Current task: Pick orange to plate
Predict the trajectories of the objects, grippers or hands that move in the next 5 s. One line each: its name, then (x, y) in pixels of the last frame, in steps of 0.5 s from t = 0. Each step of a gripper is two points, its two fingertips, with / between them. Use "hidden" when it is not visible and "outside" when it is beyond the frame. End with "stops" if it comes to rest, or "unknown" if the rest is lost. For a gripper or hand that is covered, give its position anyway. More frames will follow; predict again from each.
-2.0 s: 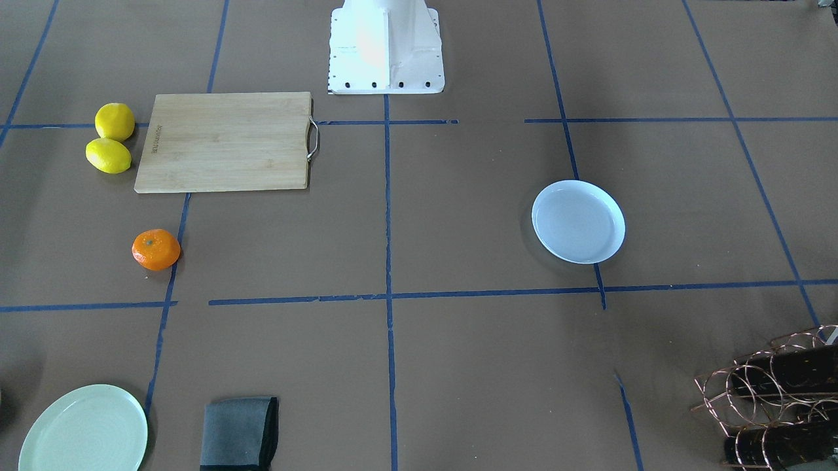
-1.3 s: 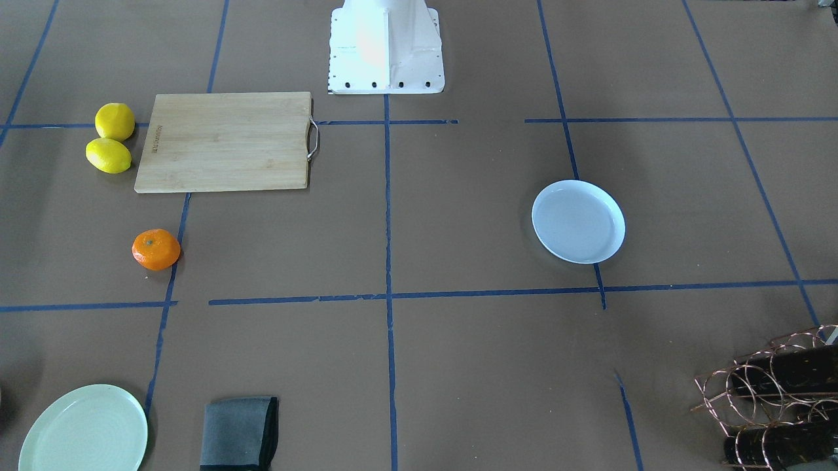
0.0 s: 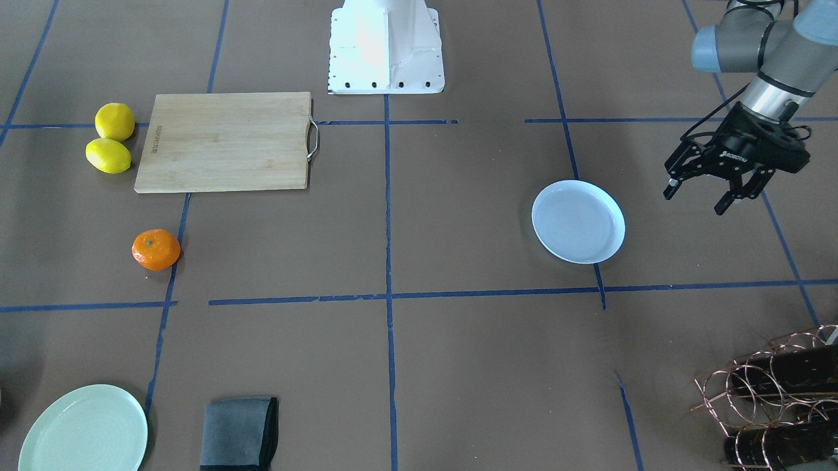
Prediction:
pale blue plate: (577, 221) (577, 221) (572, 219) (563, 214) (547, 212) (450, 229) (389, 240) stops
robot's left gripper: (719, 214)/(671, 198) (647, 212)/(611, 209) (626, 214)/(605, 214) (611, 213)/(610, 213) (546, 222)/(545, 222) (442, 231)/(441, 231) (438, 233)/(427, 233) (502, 222)/(454, 214) (709, 237)/(647, 218) outside/(829, 195) outside

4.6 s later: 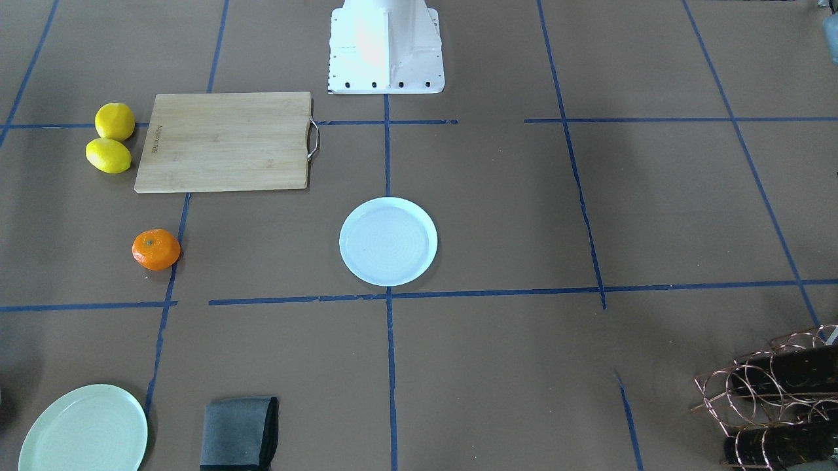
orange: (156, 250) (156, 250) (156, 250) (156, 250) (156, 250) (156, 250) (210, 251) (268, 252) (314, 251) (342, 247) (370, 242)
robot's right gripper: outside outside outside (123, 229)/(69, 242) (172, 247)/(120, 256) (180, 249)/(130, 258) (185, 253)/(142, 261) (246, 255)/(207, 262) (369, 257)/(331, 258) (408, 252)/(372, 251) (412, 247)/(372, 245)

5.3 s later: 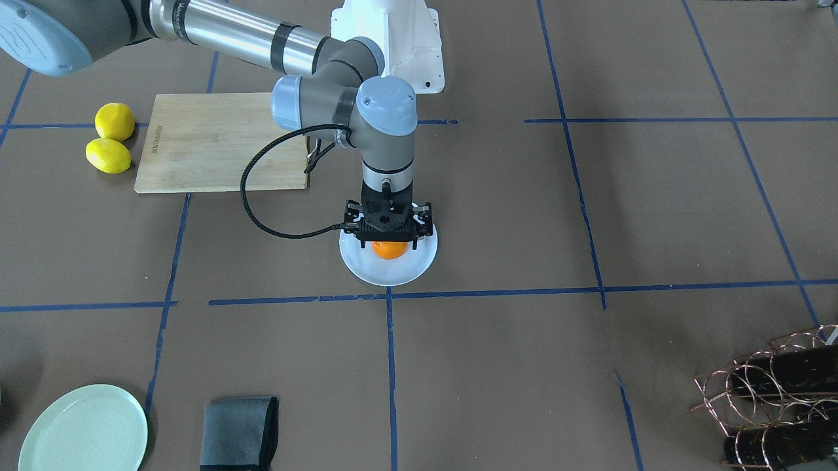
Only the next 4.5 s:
robot's right gripper: (414, 248)/(368, 246) (341, 266)/(287, 270) (176, 264)/(115, 282) (16, 242)/outside outside outside stops

